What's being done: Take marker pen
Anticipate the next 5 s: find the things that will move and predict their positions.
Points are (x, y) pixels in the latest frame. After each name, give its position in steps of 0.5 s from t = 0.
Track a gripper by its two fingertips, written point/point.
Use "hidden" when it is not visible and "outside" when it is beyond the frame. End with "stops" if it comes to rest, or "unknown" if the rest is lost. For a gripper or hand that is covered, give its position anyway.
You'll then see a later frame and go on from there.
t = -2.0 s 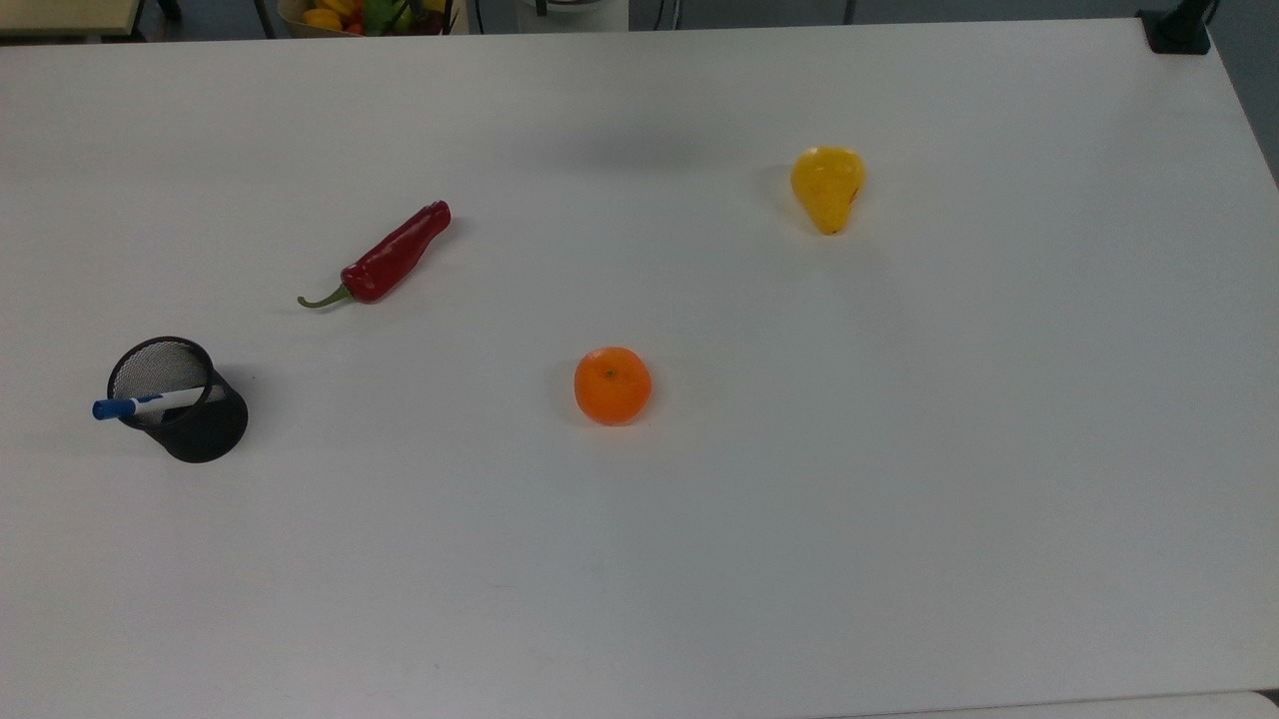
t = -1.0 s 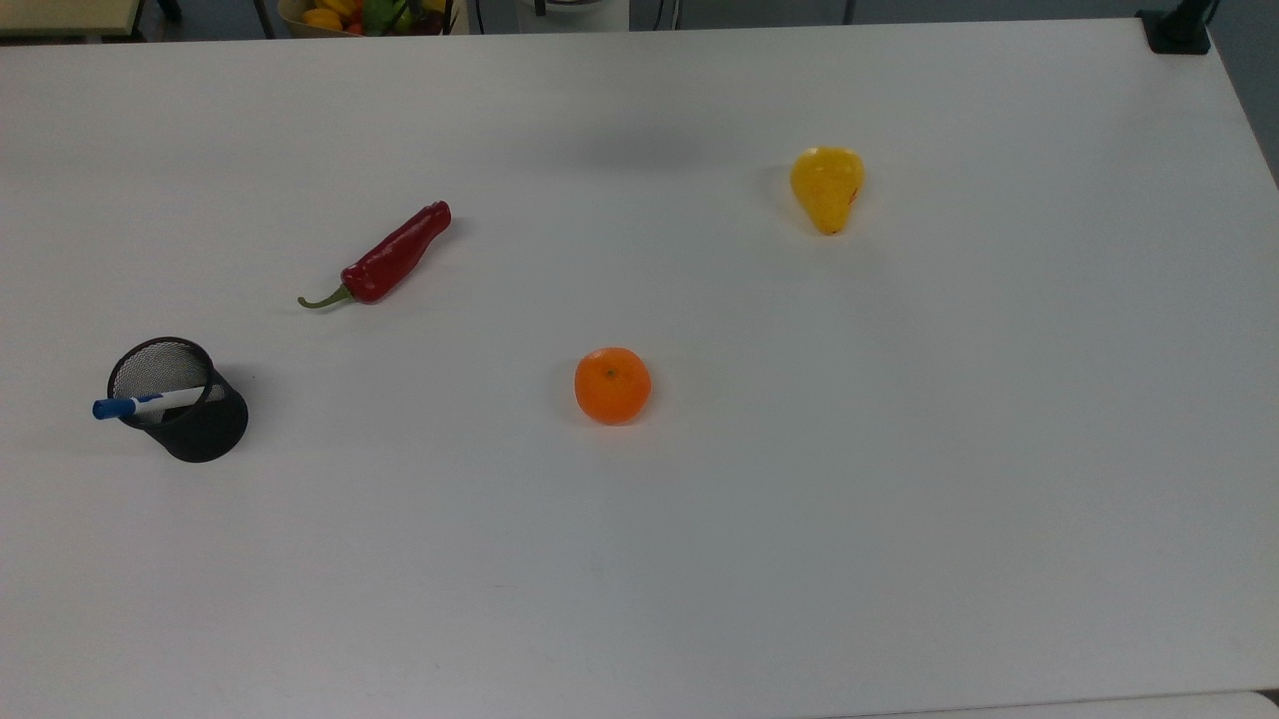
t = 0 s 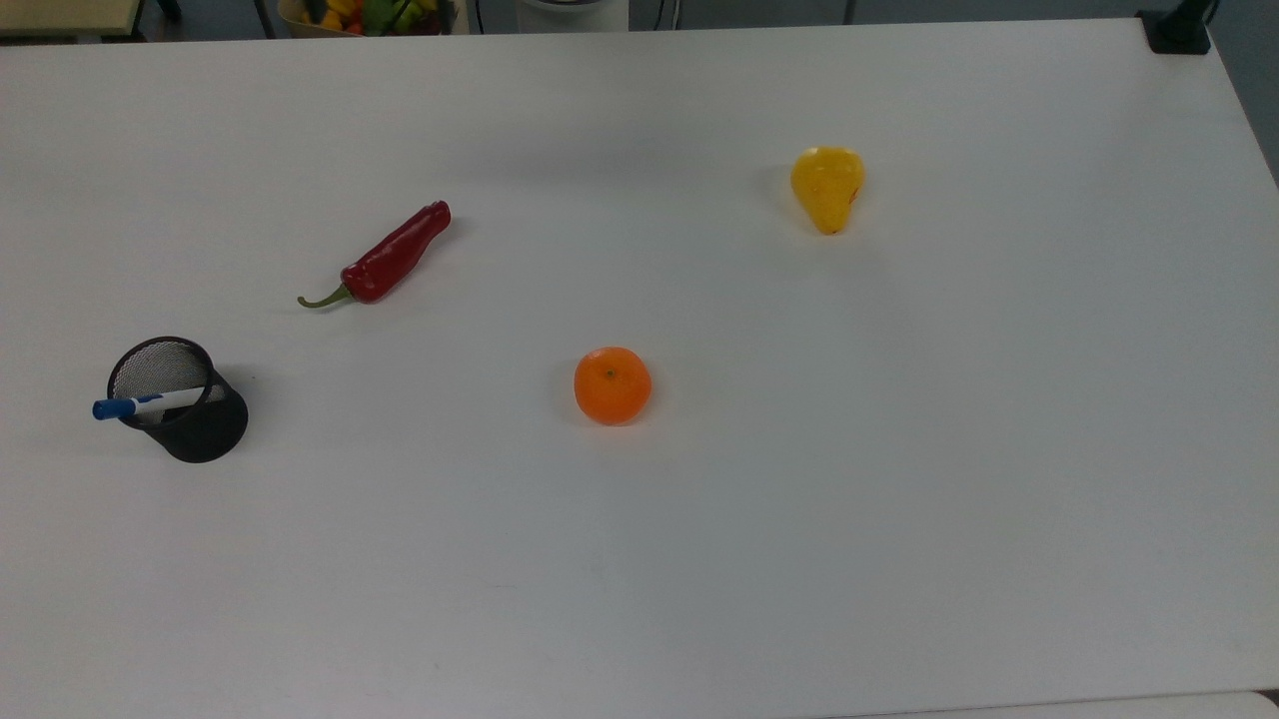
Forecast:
gripper: (312, 20)/(430, 30) (196, 42)/(314, 63) (78, 108)/(179, 147) (35, 179)/(114, 220) (31, 251)/(88, 287) (43, 308)/(96, 344) (56, 350)/(108, 386) (64, 384)/(116, 419) (67, 393)/(119, 428) (82, 408)/(121, 434) (97, 422)/(112, 431)

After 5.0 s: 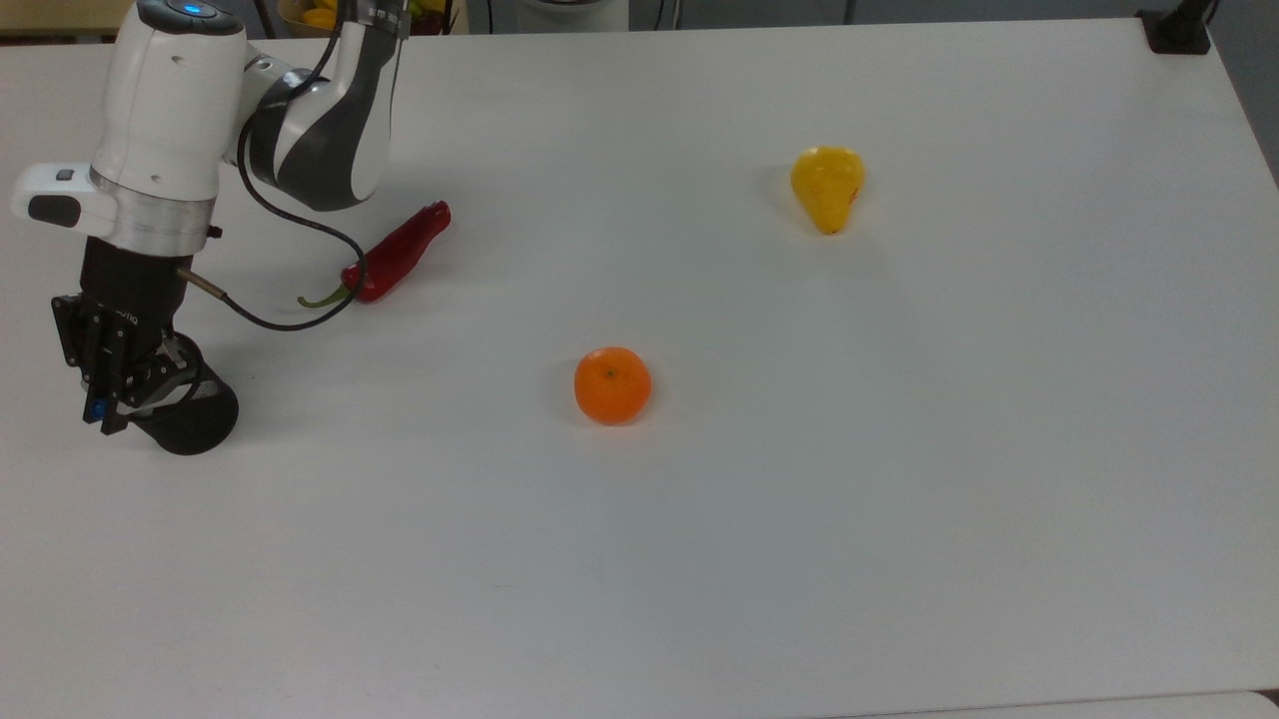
blue and white marker pen: (156, 397) (108, 380) (50, 307) (166, 232) (335, 178) (527, 147) (641, 146) (676, 198) (680, 244) (681, 260) (682, 274)
gripper: (97, 422)/(111, 431) (41, 400)/(56, 410) outside (67, 245)/(83, 254) (280, 216)/(298, 222) (507, 204)/(526, 207) (623, 213)/(640, 214) (661, 267)/(677, 268) (667, 310)/(683, 311) (667, 319)/(685, 319) (640, 315)/(710, 318)

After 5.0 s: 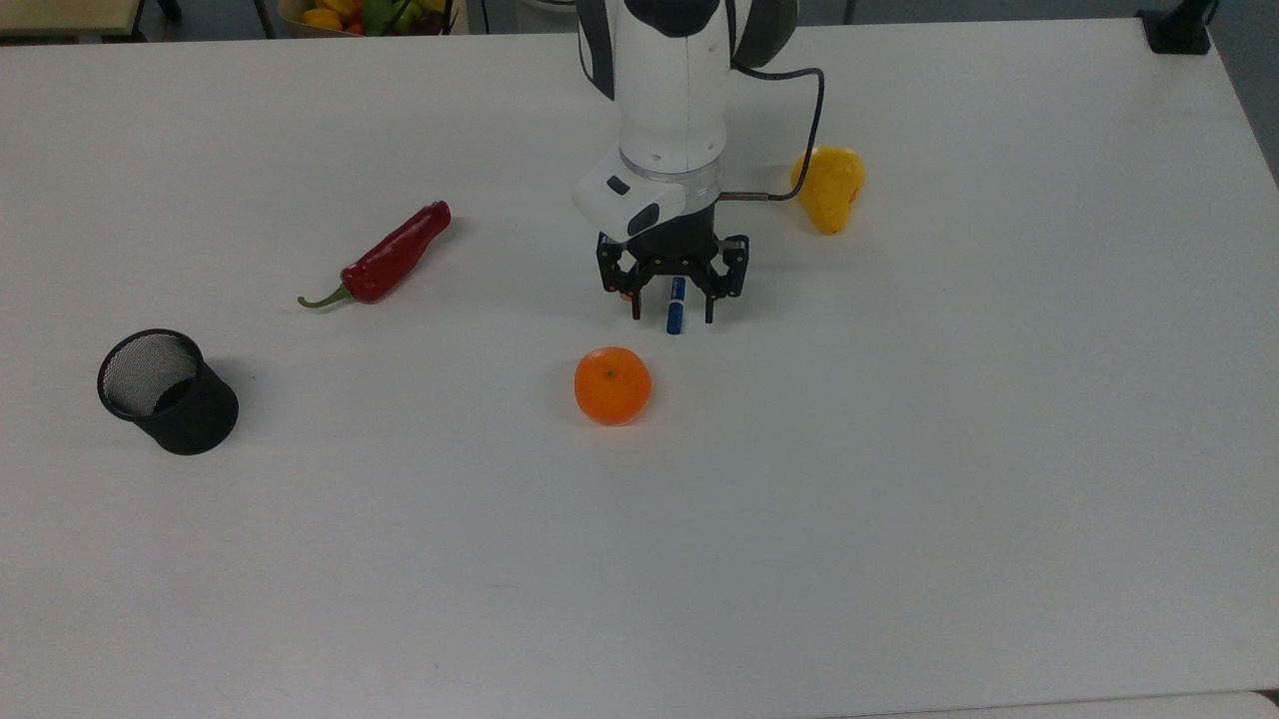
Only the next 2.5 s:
gripper: (643, 316)/(707, 318) (601, 256)/(692, 265) (530, 43)/(632, 66) outside outside (457, 11)/(572, 5)

